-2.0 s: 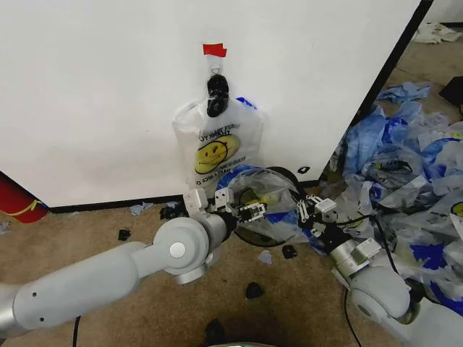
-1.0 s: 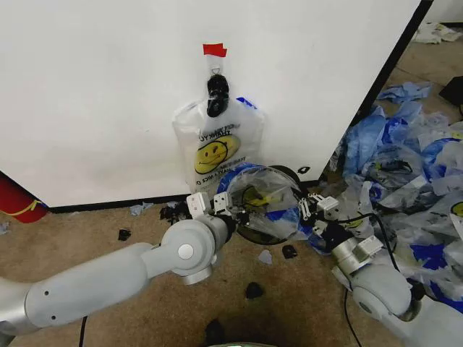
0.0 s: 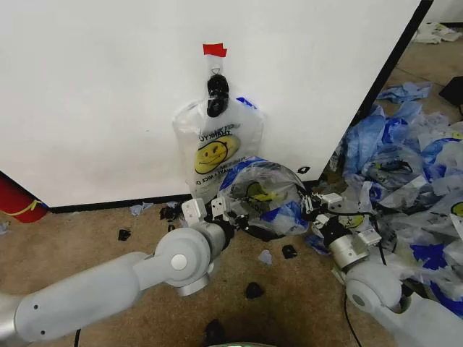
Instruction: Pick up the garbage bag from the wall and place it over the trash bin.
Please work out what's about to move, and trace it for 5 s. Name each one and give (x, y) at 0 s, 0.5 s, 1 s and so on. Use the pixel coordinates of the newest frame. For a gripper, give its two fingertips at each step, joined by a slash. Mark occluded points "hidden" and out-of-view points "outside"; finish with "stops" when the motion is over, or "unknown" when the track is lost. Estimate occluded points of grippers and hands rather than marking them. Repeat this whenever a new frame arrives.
clear smiley bag with blue trim: (263, 196) (266, 188) (269, 180) (271, 181) (265, 190) (259, 195) (257, 193) (259, 192) (259, 192) (260, 190) (260, 187)
black mesh trash bin: (265, 200) (270, 191) (273, 182) (275, 182) (269, 190) (262, 196) (261, 195) (262, 194) (263, 193) (264, 192) (264, 189)
robot's left gripper: (249, 216)/(249, 216) (239, 218)/(240, 218) (231, 225)/(231, 225) (231, 226)/(232, 226) (231, 204)/(234, 203) (250, 202)/(266, 204) (244, 206)/(266, 209) (247, 204)/(270, 206) (253, 205)/(277, 208) (259, 207)/(276, 209) (270, 211)/(272, 211)
robot's right gripper: (300, 181)/(299, 181) (304, 178)/(304, 178) (313, 169)/(313, 169) (315, 166)/(314, 166) (300, 173)/(300, 173) (297, 176)/(296, 176) (296, 175)/(296, 175) (298, 174)/(298, 174) (300, 172)/(300, 172) stops

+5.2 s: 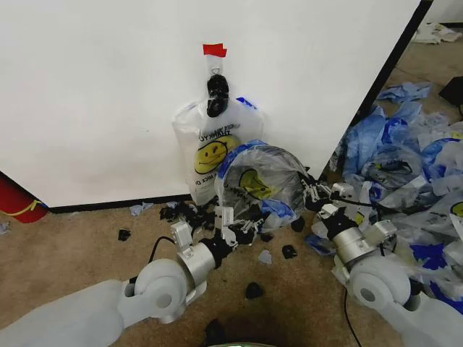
clear smiley bag with blue trim: (260, 186) (265, 180) (266, 174) (268, 170) (267, 172) (266, 173) (263, 175) (261, 176) (260, 181) (261, 183) (263, 186)
black mesh trash bin: (263, 188) (271, 179) (272, 173) (273, 169) (272, 169) (270, 170) (266, 174) (263, 175) (263, 177) (265, 178) (267, 180)
robot's left gripper: (268, 213)/(268, 213) (264, 217)/(264, 217) (259, 215)/(259, 215) (258, 218)/(258, 218) (259, 222)/(259, 222) (254, 225)/(254, 225) (248, 221)/(249, 221) (248, 223)/(251, 224) (232, 232)/(248, 235) (230, 236)/(254, 241) (235, 241)/(259, 245)
robot's right gripper: (303, 170)/(303, 170) (310, 165)/(310, 165) (314, 160)/(314, 160) (313, 161)/(313, 161) (311, 161)/(311, 161) (311, 160)/(311, 160) (308, 164)/(308, 164) stops

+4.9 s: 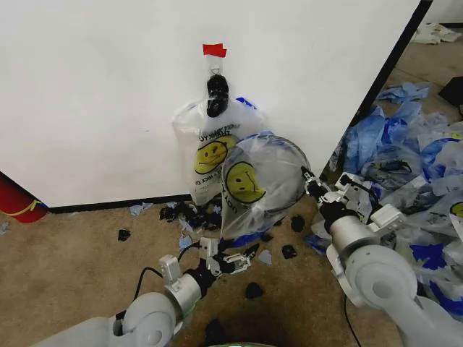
clear smiley bag with blue trim: (263, 185) (265, 189) (264, 192) (263, 194) (262, 197) (264, 198) (266, 192) (265, 180) (265, 183) (269, 187) (273, 189)
black mesh trash bin: (266, 179) (269, 184) (267, 187) (266, 190) (264, 194) (266, 193) (267, 187) (269, 174) (267, 178) (271, 182) (275, 184)
robot's left gripper: (234, 241)/(258, 245) (236, 245)/(261, 249) (240, 237)/(264, 239) (252, 233)/(276, 231) (246, 232)/(270, 232) (239, 211)/(260, 203) (233, 204)/(255, 198) (242, 236)/(264, 235) (244, 224)/(266, 222) (241, 224)/(264, 222) (234, 217)/(256, 215)
robot's right gripper: (307, 167)/(307, 167) (308, 168)/(308, 168) (302, 175)/(302, 175) (298, 181)/(298, 181) (300, 179)/(300, 179) (304, 179)/(304, 179) (305, 174)/(305, 174) (312, 159)/(312, 159) (309, 165)/(309, 165) (310, 169)/(309, 169) (312, 171)/(312, 171)

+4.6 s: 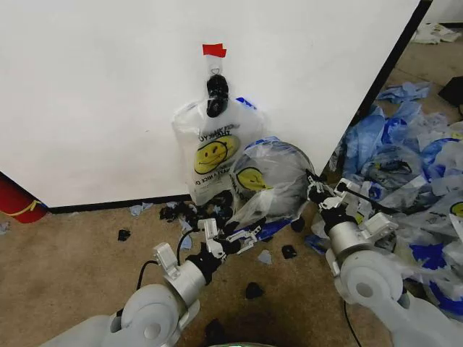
clear smiley bag with blue trim: (270, 187) (274, 189) (263, 191) (254, 191) (250, 192) (249, 194) (248, 197) (245, 200) (243, 204) stops
black mesh trash bin: (273, 182) (276, 184) (264, 184) (256, 185) (254, 186) (253, 187) (252, 188) (249, 190) (247, 192) stops
robot's left gripper: (241, 221)/(264, 220) (232, 214)/(254, 211) (226, 192)/(249, 189) (238, 194)/(263, 193) (242, 186)/(266, 185) (243, 184)/(254, 183) (253, 179)/(253, 179) (256, 176)/(256, 176) (254, 173)/(254, 173) (261, 169)/(261, 169) (260, 166)/(260, 166)
robot's right gripper: (311, 169)/(310, 169) (313, 171)/(313, 171) (304, 171)/(304, 171) (288, 167)/(288, 167) (283, 169)/(283, 169) (283, 170)/(283, 170) (279, 172)/(279, 172) (275, 175)/(275, 175) (273, 177)/(273, 178) stops

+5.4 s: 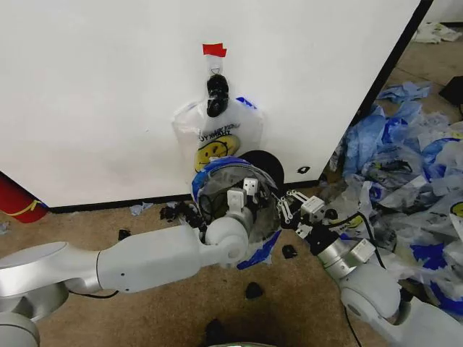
clear smiley bag with blue trim: (237, 210) (234, 210) (235, 210) (236, 210) (238, 208) (241, 205) (247, 201) (251, 198) (247, 184) (253, 173) (258, 172)
black mesh trash bin: (241, 197) (238, 197) (239, 197) (240, 197) (241, 196) (244, 194) (249, 190) (253, 187) (252, 179) (259, 170) (263, 169)
robot's left gripper: (265, 187)/(265, 187) (268, 192)/(268, 192) (265, 172)/(265, 172) (264, 187)/(264, 187) (268, 186)/(268, 186) (265, 178)/(265, 178) (257, 182)/(257, 182) (251, 162)/(251, 162) (211, 152)/(214, 151) (201, 200)/(212, 191) (207, 214)/(221, 199)
robot's right gripper: (270, 180)/(270, 180) (269, 180)/(269, 180) (270, 179)/(270, 179) (271, 179)/(271, 179) (271, 179)/(271, 179) (276, 173)/(276, 174) (284, 173)/(283, 173) (287, 175)/(287, 175) (291, 171)/(291, 171) (299, 163)/(298, 163) (303, 161)/(303, 161)

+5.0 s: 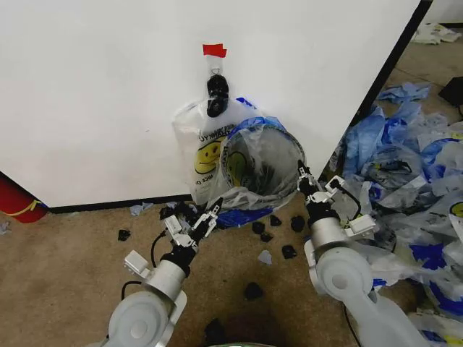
clear smiley bag with blue trim: (258, 172) (258, 170) (257, 167) (255, 164) (252, 164) (251, 167) (253, 173) (254, 179) (254, 189) (255, 205) (239, 225)
black mesh trash bin: (263, 169) (264, 167) (263, 164) (259, 160) (254, 161) (253, 163) (255, 168) (255, 173) (255, 183) (257, 201) (241, 220)
robot's left gripper: (207, 214)/(221, 199) (217, 215)/(225, 204) (222, 215)/(223, 213) (225, 218)/(225, 218) (224, 217)/(225, 216) (227, 222)/(235, 213) (232, 248)/(248, 237) (228, 243)/(244, 232) (227, 249)/(242, 238) (206, 243)/(223, 231) (175, 225)/(189, 210)
robot's right gripper: (303, 161)/(303, 161) (304, 159)/(304, 159) (305, 157)/(305, 157) (308, 152)/(308, 152) (302, 155)/(302, 155) (299, 157)/(299, 156) (302, 157)/(302, 157) (299, 166)/(299, 166) (299, 167)/(299, 167) (295, 188)/(295, 188) (272, 214)/(272, 214)

